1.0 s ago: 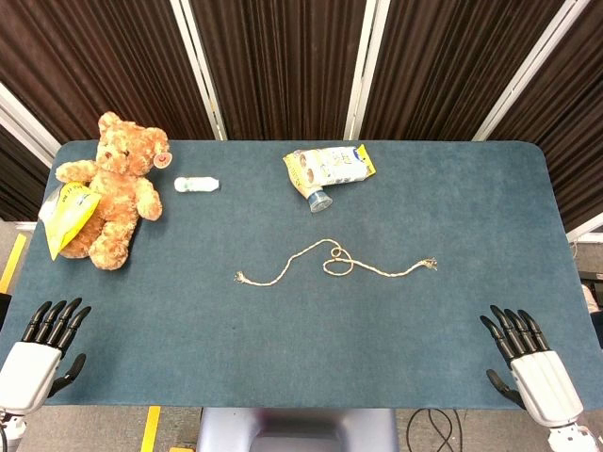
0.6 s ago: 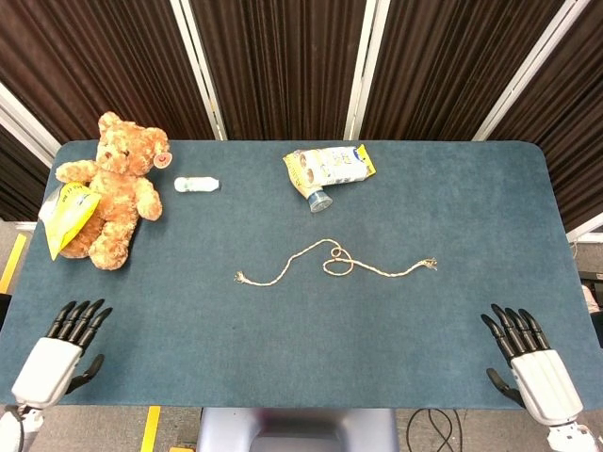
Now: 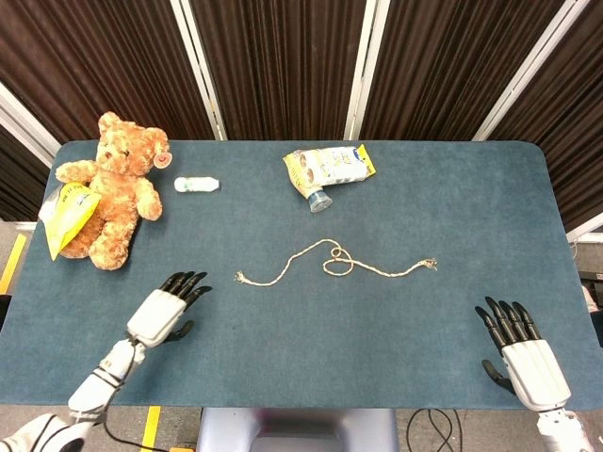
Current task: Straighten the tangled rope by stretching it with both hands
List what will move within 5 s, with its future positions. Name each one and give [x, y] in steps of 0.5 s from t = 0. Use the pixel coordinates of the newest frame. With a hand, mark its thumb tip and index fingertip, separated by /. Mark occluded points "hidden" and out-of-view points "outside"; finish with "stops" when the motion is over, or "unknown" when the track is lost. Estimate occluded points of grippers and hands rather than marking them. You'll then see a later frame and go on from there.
beige twisted rope: [335, 263] [335, 263] [335, 263] [335, 263] [334, 263] [330, 264] [315, 273] stops
left robot hand: [191, 321]/[211, 288] [221, 298]/[234, 276] [241, 285]/[247, 274] [242, 283]/[245, 277] [238, 284]/[241, 277] [224, 288]/[227, 280] [196, 286]/[199, 279] [189, 284]/[192, 278] stops
right robot hand: [483, 361]/[476, 307] [485, 359]/[477, 304] [483, 360]/[474, 305] [484, 360]/[475, 305] [480, 359]/[470, 306] [459, 350]/[444, 301] [419, 296]/[402, 260] [417, 262]/[408, 243] [422, 257]/[416, 242] [423, 258]/[418, 248] [422, 260]/[419, 252]

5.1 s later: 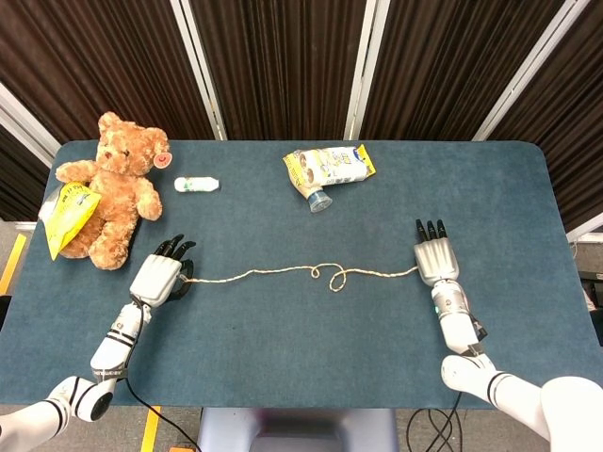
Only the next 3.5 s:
beige twisted rope: [310, 274] [311, 273] [321, 271] [335, 271] [342, 279] [340, 285] [331, 288] [327, 289]
left robot hand: [187, 282]/[189, 277] [182, 280]/[185, 274] [167, 279]/[170, 272] [153, 288]/[155, 282] [157, 294]/[159, 288] [158, 298]/[160, 291] [159, 299]/[162, 292] [153, 302]/[161, 273]
right robot hand: [422, 261]/[419, 252] [431, 257]/[428, 250] [471, 250]/[468, 242] [514, 253]/[511, 244] [528, 265]/[525, 257] [522, 273]/[519, 265] [518, 278]/[512, 252] [516, 288]/[511, 240]

